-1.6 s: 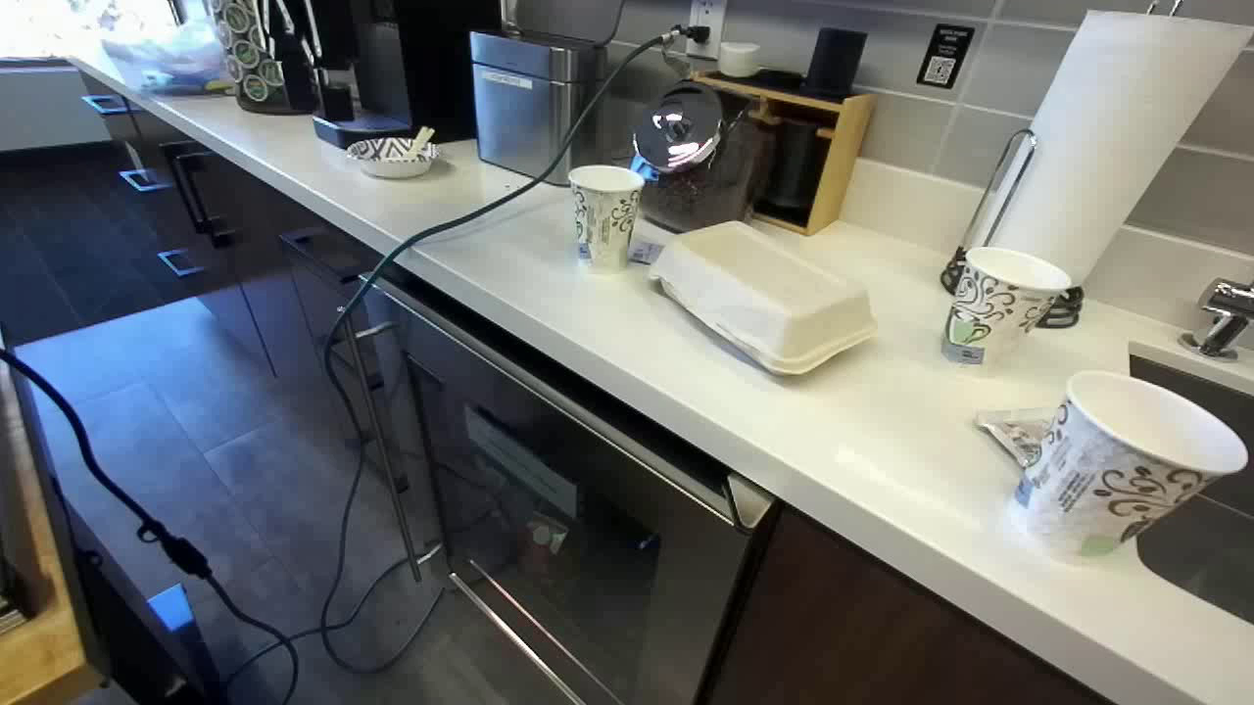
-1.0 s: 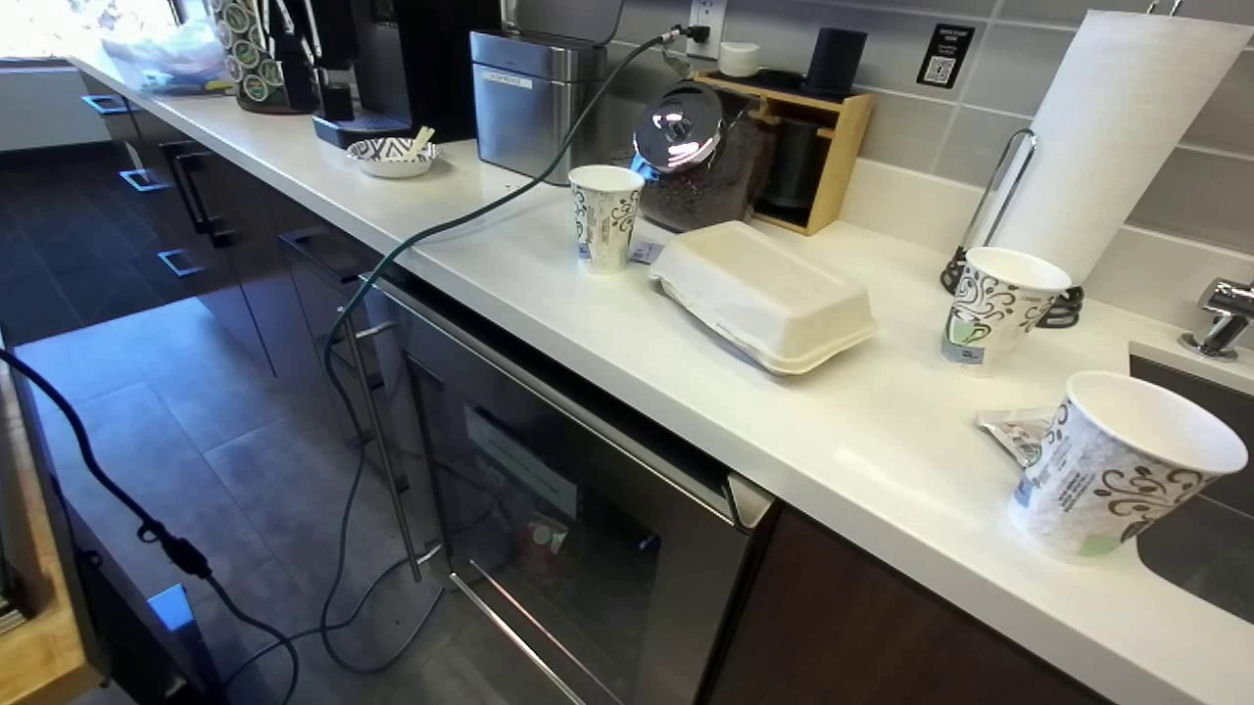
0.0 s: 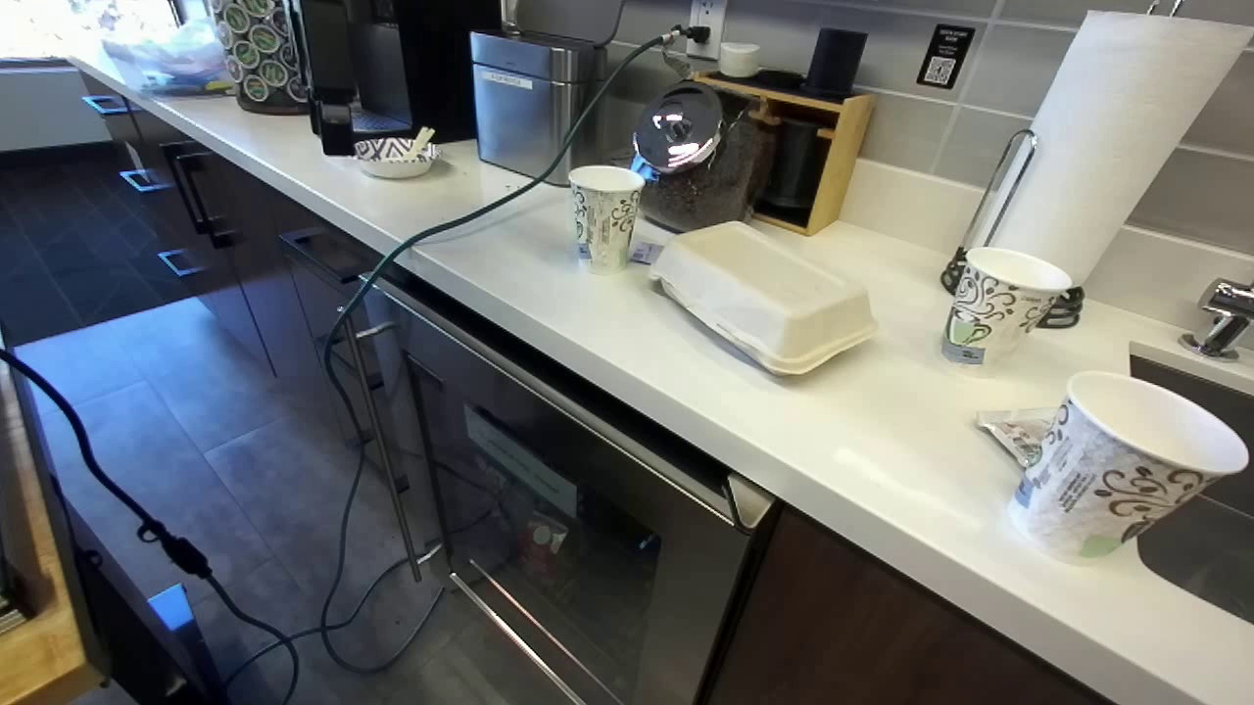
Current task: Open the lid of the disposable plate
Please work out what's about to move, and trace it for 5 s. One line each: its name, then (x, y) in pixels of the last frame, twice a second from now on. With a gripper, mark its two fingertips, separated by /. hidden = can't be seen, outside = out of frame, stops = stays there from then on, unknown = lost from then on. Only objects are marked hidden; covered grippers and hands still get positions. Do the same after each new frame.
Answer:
gripper: (342, 151)/(327, 134) (381, 247)/(398, 201) (369, 217)/(405, 171) (396, 232)/(459, 188) (431, 290)/(511, 246) (472, 267)/(552, 226) (553, 281)/(635, 243) (594, 282)/(676, 241) (639, 271)/(718, 229) (664, 274)/(734, 211) (664, 269)/(734, 206)

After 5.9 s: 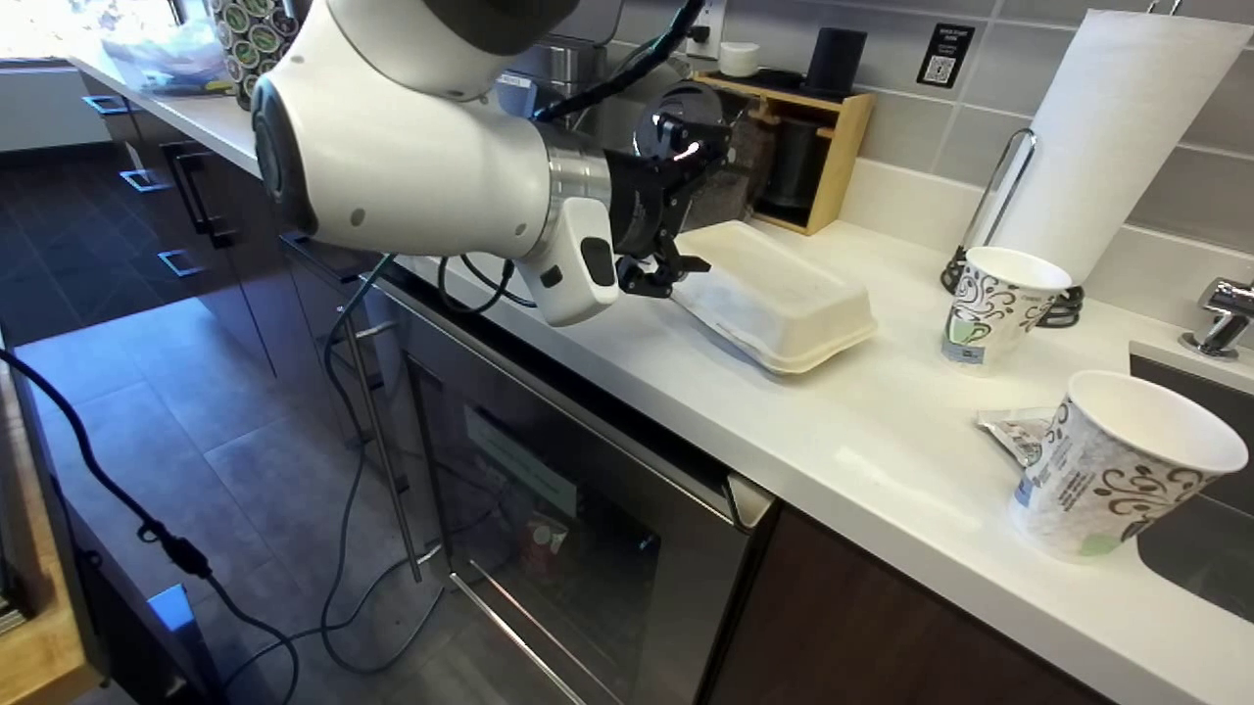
beige clamshell takeout container: (762, 296) (762, 296) (762, 296) (762, 296) (762, 296) (762, 296) (763, 295) (767, 293) (773, 287) (780, 267) (777, 240)
gripper: (702, 262)/(738, 176) (702, 274)/(715, 183) (690, 330)/(700, 237) (663, 351)/(681, 264) (647, 347)/(677, 267) (675, 299)/(712, 223) (687, 321)/(728, 248) (711, 307)/(752, 234) (742, 282)/(783, 203) (753, 201)/(790, 117) (713, 132)/(739, 58)

